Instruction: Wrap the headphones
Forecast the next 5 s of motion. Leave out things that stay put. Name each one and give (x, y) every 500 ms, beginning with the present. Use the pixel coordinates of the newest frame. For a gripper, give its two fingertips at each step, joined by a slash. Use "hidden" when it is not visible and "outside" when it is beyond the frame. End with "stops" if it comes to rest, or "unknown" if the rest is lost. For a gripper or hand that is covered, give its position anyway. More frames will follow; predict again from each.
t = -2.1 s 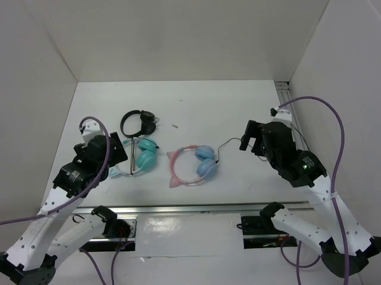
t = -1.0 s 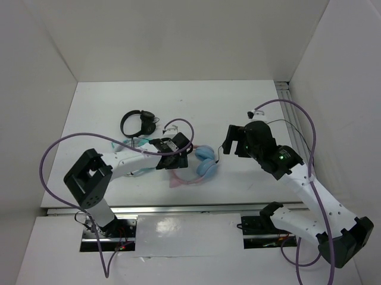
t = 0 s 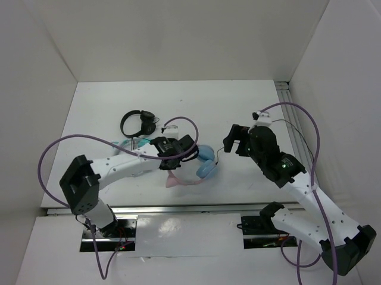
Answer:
pink and blue cat-ear headphones: (190, 166) (157, 136) (153, 137) (158, 142) (183, 163) (191, 180) (190, 183) (194, 182) (191, 178) (193, 163) (183, 142)
robot's left gripper: (167, 163)/(167, 163) (126, 136)/(127, 136) (120, 133)/(121, 133) (116, 137)/(117, 137) (173, 154)/(174, 155) (172, 159)/(172, 160) (176, 164)/(177, 165) (180, 165)/(181, 166) (176, 163)/(177, 163) (170, 146)/(170, 146) (150, 130)/(151, 130)
robot's right gripper: (224, 140)/(245, 142) (213, 137)/(231, 132) (200, 140)/(202, 138) (213, 131)/(213, 131) (207, 144)/(207, 144) (205, 148)/(205, 148) (202, 151)/(202, 151) (199, 152)/(199, 152) (198, 149)/(199, 148) (189, 159)/(192, 154) (186, 162)/(188, 159)

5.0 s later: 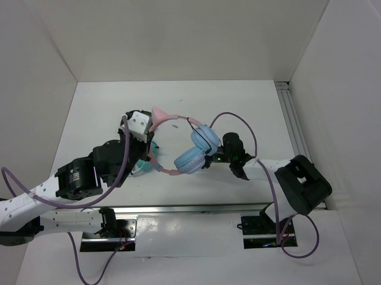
pink and blue cat-ear headphones: (183, 142) (179, 136) (168, 113) (162, 109) (161, 113) (157, 115) (158, 111) (162, 108) (167, 111) (167, 112) (158, 110)
robot's left gripper: (152, 131)/(152, 131) (150, 126)/(150, 127) (138, 114)/(139, 114) (134, 113)/(135, 113) (134, 116)/(134, 116) (129, 118)/(130, 118) (126, 118)/(127, 118) (141, 107)/(142, 107) (141, 110)/(141, 110) (138, 107)/(138, 107) (126, 107)/(127, 107)
robot's right gripper: (186, 161)/(188, 159) (185, 168)/(187, 164) (185, 176)/(188, 171) (180, 172)/(184, 165) (168, 173)/(173, 166) (155, 168)/(159, 162) (164, 170)/(164, 170) (164, 191)/(164, 191) (175, 187)/(175, 187) (191, 177)/(210, 166) (200, 141)/(215, 136)

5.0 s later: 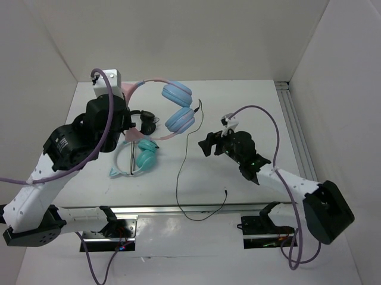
pink and blue cat-ear headphones: (158, 110) (160, 110) (158, 110) (156, 112) (170, 132) (186, 176) (195, 198) (190, 174) (190, 174) (199, 189) (192, 148)
robot's left gripper: (126, 108)/(127, 108) (128, 108)/(129, 108) (128, 108)/(128, 108) (119, 107)/(120, 107) (148, 127)/(149, 127) (173, 160)/(173, 160) (188, 174)/(188, 175) (171, 147)/(172, 148) (178, 162)/(179, 162) (188, 169)/(189, 170) (163, 135)/(164, 136)
robot's right gripper: (199, 142)/(213, 137) (182, 149)/(192, 142) (179, 145)/(184, 142) (192, 149)/(192, 149) (235, 114)/(235, 114) (230, 122)/(230, 122) (219, 128)/(219, 128) (225, 122)/(225, 122) (219, 119)/(219, 119) (214, 121)/(214, 121) (217, 143)/(217, 143)

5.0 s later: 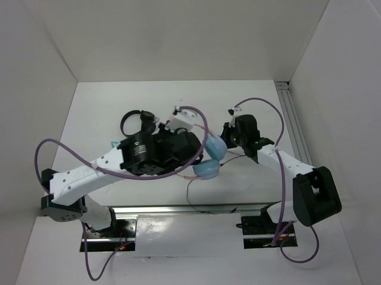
pink and blue cat-ear headphones: (193, 151) (170, 105) (167, 101) (169, 106) (169, 108) (169, 114) (183, 134) (187, 154) (191, 163) (194, 158) (196, 138)
robot's left gripper: (167, 138)/(167, 138) (139, 99)/(140, 99) (134, 95)/(135, 95) (137, 98)/(137, 98) (137, 100)/(138, 100) (129, 101)/(130, 101) (168, 121)/(168, 122) (172, 133)/(173, 133) (182, 139)/(182, 139) (180, 133)/(180, 133) (173, 124)/(173, 125)
robot's right gripper: (218, 140)/(218, 140) (211, 148)/(211, 148) (206, 149)/(214, 147) (208, 139)/(215, 135) (213, 130)/(213, 130) (225, 124)/(225, 124) (208, 136)/(208, 136) (212, 136)/(212, 136) (210, 136)/(210, 136) (203, 133)/(203, 133) (189, 138)/(189, 137)

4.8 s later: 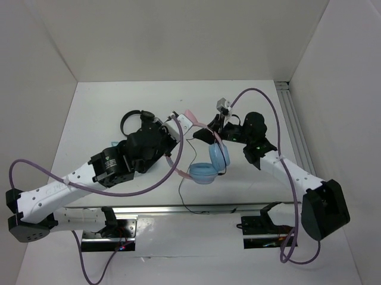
pink and blue cat-ear headphones: (196, 148) (196, 123) (180, 103) (162, 86) (161, 93) (162, 102) (178, 115) (188, 122) (189, 128) (187, 133) (186, 138)
robot's left gripper: (177, 129)/(178, 130) (167, 111)/(168, 112) (153, 105)/(153, 105) (122, 88)/(123, 88) (124, 86)/(124, 86) (132, 102)/(132, 102) (145, 107)/(146, 107) (160, 114)/(161, 114) (159, 120)/(160, 120) (156, 119)/(157, 119) (159, 123)/(160, 123)
robot's right gripper: (193, 134)/(193, 134) (186, 147)/(186, 146) (184, 165)/(184, 165) (177, 159)/(177, 159) (173, 135)/(173, 135) (175, 103)/(175, 103) (190, 94)/(190, 94) (199, 94)/(199, 94) (195, 105)/(195, 105) (186, 111)/(186, 111) (180, 129)/(181, 126)

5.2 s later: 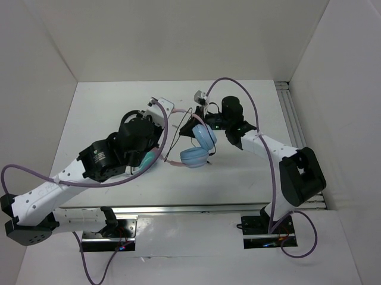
pink and blue cat-ear headphones: (186, 138) (175, 130) (169, 120) (175, 106) (174, 130) (182, 163) (185, 170) (182, 179) (182, 178) (187, 160) (193, 146)
robot's left gripper: (157, 121)/(158, 122) (145, 120)/(146, 120) (136, 121)/(137, 121) (147, 102)/(148, 102) (151, 121)/(151, 122) (168, 148)/(168, 149) (172, 154)/(173, 154) (165, 163)/(166, 163) (164, 164)/(165, 164) (172, 153)/(173, 153) (173, 140)/(174, 140)
robot's right gripper: (179, 133)/(179, 131) (174, 151)/(174, 149) (176, 153)/(176, 153) (171, 166)/(171, 166) (177, 157)/(177, 157) (191, 156)/(191, 156) (197, 152)/(198, 151) (206, 143)/(210, 141) (202, 145)/(213, 140) (211, 136)/(233, 133) (216, 138)/(238, 137)

